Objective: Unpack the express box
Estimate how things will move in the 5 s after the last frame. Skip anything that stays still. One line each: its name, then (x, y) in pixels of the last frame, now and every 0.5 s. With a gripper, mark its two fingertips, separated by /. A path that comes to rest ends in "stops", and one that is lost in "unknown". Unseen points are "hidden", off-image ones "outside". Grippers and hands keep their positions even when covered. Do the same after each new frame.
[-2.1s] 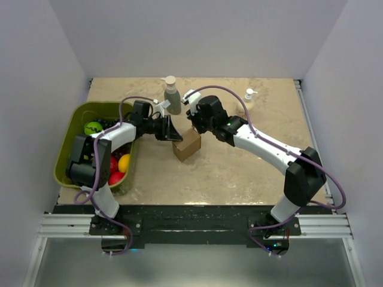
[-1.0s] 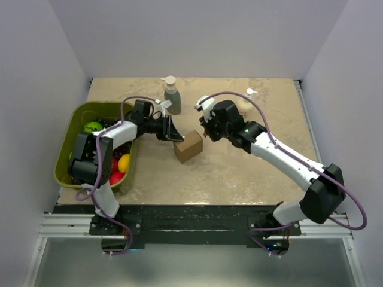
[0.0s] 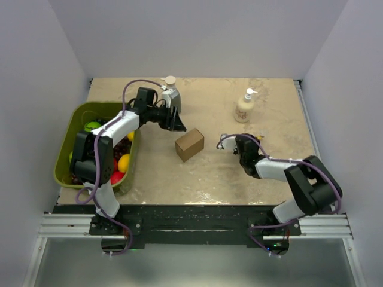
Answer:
brown cardboard box: (190, 145) (190, 145) (190, 145) (188, 145) (186, 144) (186, 141) (193, 149) (197, 150) (196, 148) (196, 147) (196, 145)
yellow utility knife: (247, 138) hidden (244, 131) stops
robot's left gripper: (180, 127)/(186, 129) (179, 128)/(186, 132) (174, 121)/(182, 131) (156, 101)/(169, 112) (144, 91)/(158, 101) (147, 95)/(160, 104) (150, 101)/(162, 109) (153, 113)/(165, 119) (152, 113)/(164, 120) (152, 113)/(164, 120) (160, 120)/(170, 128)
robot's right gripper: (254, 139)/(255, 137) (249, 138)/(256, 124) (217, 136)/(227, 118) (198, 144)/(195, 125) (193, 149)/(186, 130) (186, 139)/(184, 128) (194, 144)/(199, 137) (195, 153)/(199, 133) (200, 159)/(205, 139) (198, 147)/(201, 137) (201, 152)/(202, 150)

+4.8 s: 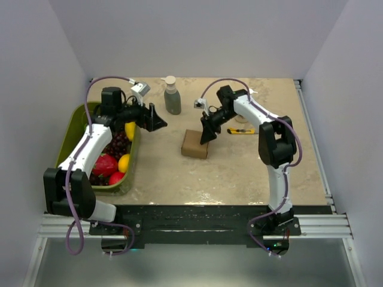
brown cardboard box: (196, 145) (196, 145) (196, 146) (198, 147) (202, 150) (203, 152) (202, 155) (190, 151) (185, 149) stops
robot's left gripper: (156, 116)/(167, 123) (173, 130)/(183, 140) (178, 137)/(188, 147) (184, 145)/(193, 153) (190, 150)/(193, 152) (190, 150)/(193, 149) (193, 149)/(193, 149) (181, 151)/(181, 151) (175, 151)/(177, 152) (168, 122)/(177, 127) (177, 136)/(185, 145)
robot's right gripper: (200, 144)/(201, 140) (206, 149)/(209, 140) (208, 145)/(217, 131) (201, 140)/(209, 131) (199, 142)/(206, 136) (197, 142)/(205, 136) (194, 145)/(202, 137) (202, 133)/(210, 119) (209, 144)/(218, 130) (205, 146)/(212, 134) (196, 141)/(202, 129)

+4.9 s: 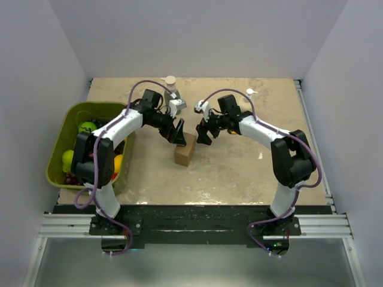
brown cardboard box: (185, 149) (185, 145) stops
robot's left gripper: (177, 135)/(186, 143) (185, 125)/(187, 137) (180, 116)/(185, 130) (164, 132)/(171, 142) (167, 139)/(172, 145) (165, 131)/(172, 139) (162, 118)/(171, 131) (179, 125)/(185, 135) (183, 132)/(186, 141) (185, 134)/(186, 142) (186, 134)/(185, 140)
robot's right gripper: (197, 142)/(203, 129) (196, 154)/(198, 142) (206, 150)/(209, 140) (203, 128)/(210, 122) (193, 135)/(200, 127) (199, 146)/(207, 137) (214, 153)/(221, 135) (200, 155)/(204, 137) (196, 153)/(199, 136) (196, 147)/(200, 131) (197, 145)/(200, 130)

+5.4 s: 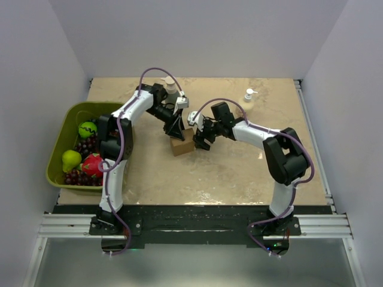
brown cardboard box: (183, 142) (184, 141) (187, 142) (187, 143) (187, 143) (186, 143) (184, 139) (182, 132) (184, 134) (188, 134) (197, 135)
small blue toy: hidden hidden hidden hidden hidden hidden hidden (175, 140) (179, 142) (185, 143) (201, 141)
robot's left gripper: (186, 134)/(185, 140) (186, 133)/(185, 139) (188, 136)/(187, 141) (189, 137)/(187, 141) (189, 138)/(187, 142) (188, 139)/(186, 144) (176, 125)/(181, 140) (169, 115)/(179, 132) (187, 113)/(192, 133) (193, 118)/(194, 124) (188, 120)/(188, 120)
robot's right gripper: (197, 145)/(200, 131) (199, 143)/(203, 130) (211, 120)/(218, 108) (217, 125)/(223, 111) (215, 144)/(214, 131) (205, 137)/(205, 135) (213, 120)/(213, 120) (207, 128)/(207, 128) (208, 129)/(208, 128) (212, 124)/(212, 124) (205, 115)/(207, 109)

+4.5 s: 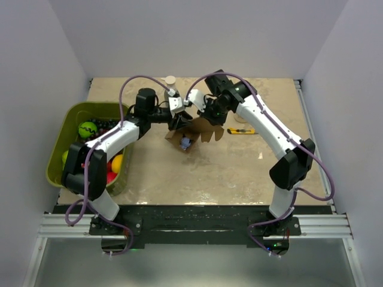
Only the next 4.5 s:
brown cardboard box: (188, 134) (197, 135) (199, 137) (198, 141) (197, 142) (198, 142) (199, 143) (197, 142) (193, 142) (194, 144)
small blue toy: (186, 143) (202, 140) (204, 139) (203, 142) (203, 145) (204, 146) hidden hidden (241, 148) (228, 149)
robot's left gripper: (193, 119)/(194, 124) (187, 120)/(187, 120) (181, 126)/(181, 126) (180, 124)/(180, 124) (178, 124)/(178, 124) (177, 124)/(177, 124) (176, 126)/(176, 126) (176, 127)/(176, 127) (169, 123)/(174, 125) (161, 114)/(173, 120)
robot's right gripper: (212, 124)/(212, 124) (203, 114)/(206, 106) (200, 101)/(203, 94) (198, 128)/(199, 127) (202, 143)/(204, 138) (199, 149)/(204, 139) (203, 150)/(206, 142) (204, 132)/(210, 122) (234, 150)/(240, 142) (226, 138)/(240, 123)

